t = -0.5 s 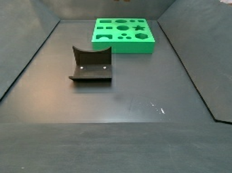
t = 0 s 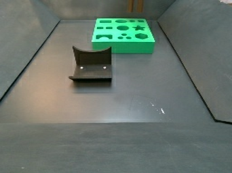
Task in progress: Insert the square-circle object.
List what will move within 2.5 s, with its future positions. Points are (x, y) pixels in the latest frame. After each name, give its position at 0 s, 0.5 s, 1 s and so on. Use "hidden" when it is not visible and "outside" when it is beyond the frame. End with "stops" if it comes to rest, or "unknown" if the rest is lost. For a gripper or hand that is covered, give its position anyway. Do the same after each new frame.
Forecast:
brown two-pronged peg: (136, 5) (137, 7) (138, 8) stops

